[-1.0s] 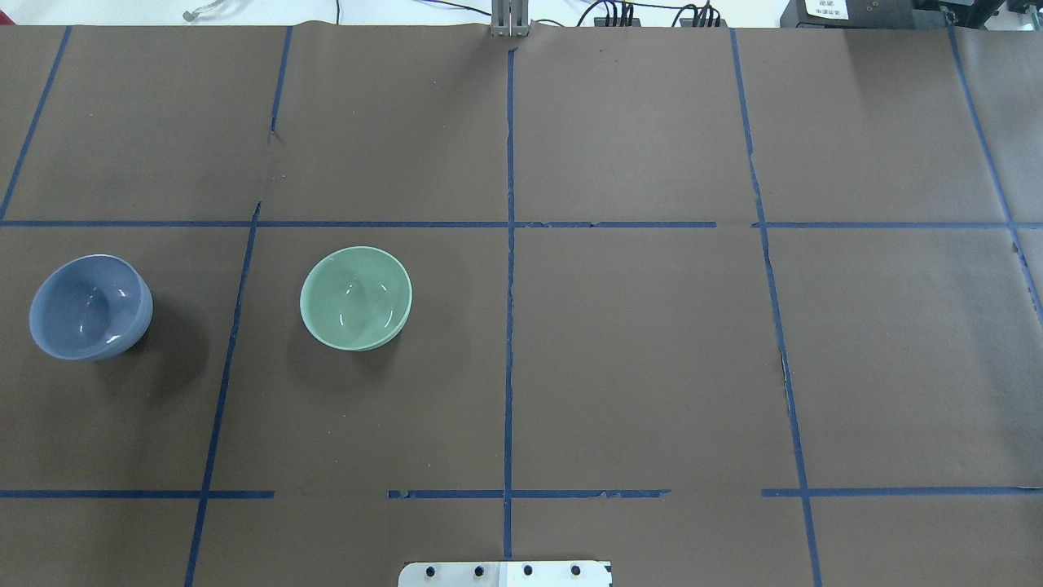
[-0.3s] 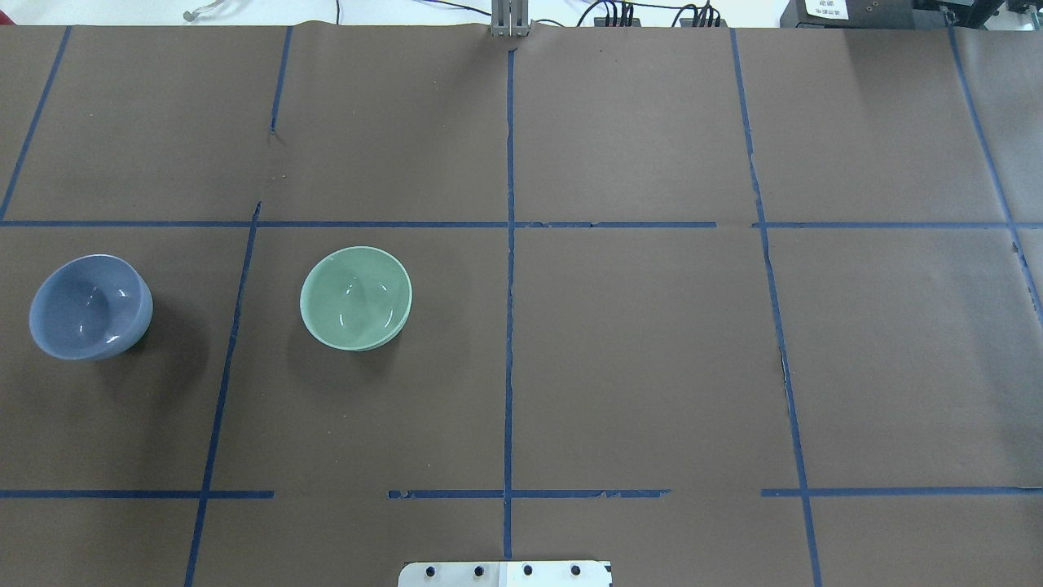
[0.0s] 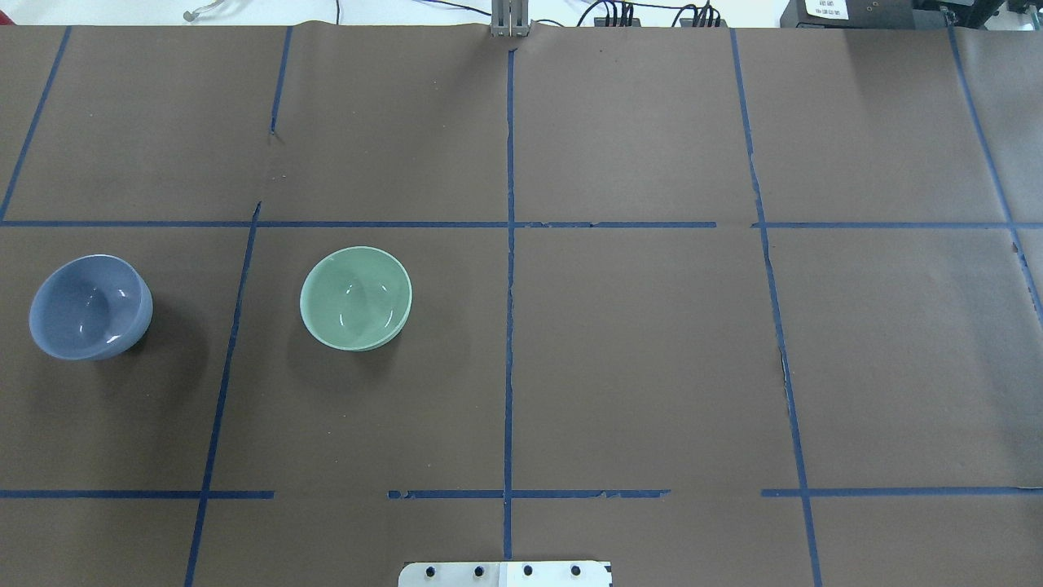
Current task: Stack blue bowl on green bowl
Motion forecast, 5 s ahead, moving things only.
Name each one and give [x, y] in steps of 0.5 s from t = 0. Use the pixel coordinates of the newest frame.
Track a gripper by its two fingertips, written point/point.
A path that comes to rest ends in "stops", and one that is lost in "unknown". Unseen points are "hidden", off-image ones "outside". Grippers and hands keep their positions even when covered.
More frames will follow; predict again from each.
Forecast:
blue bowl: [91, 308] [91, 308] [91, 308] [91, 308] [91, 309] [73, 303] [34, 285] [28, 253] [67, 205] [231, 228] [325, 252]
robot's left gripper: outside outside outside/[22, 286] [12, 310]/[68, 307] [43, 315]/[76, 313] [50, 323]/[53, 323] [6, 310]/[8, 310] outside [3, 223]/[7, 222] [203, 250]/[206, 249] [283, 275]/[286, 274]

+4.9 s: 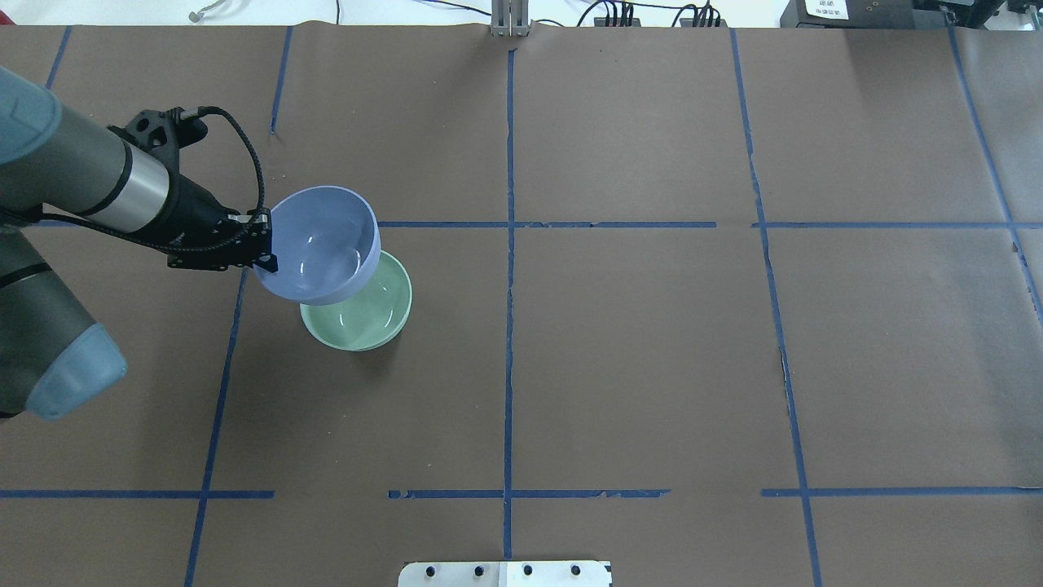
blue bowl: [318, 245] [339, 269] [343, 278] [351, 292] stops
robot's left gripper: [272, 267]/[275, 266] [294, 289]/[297, 288] [295, 294]/[299, 293] [267, 298]/[317, 285] [199, 233]/[261, 227] [50, 148]/[116, 169] outside outside outside outside outside

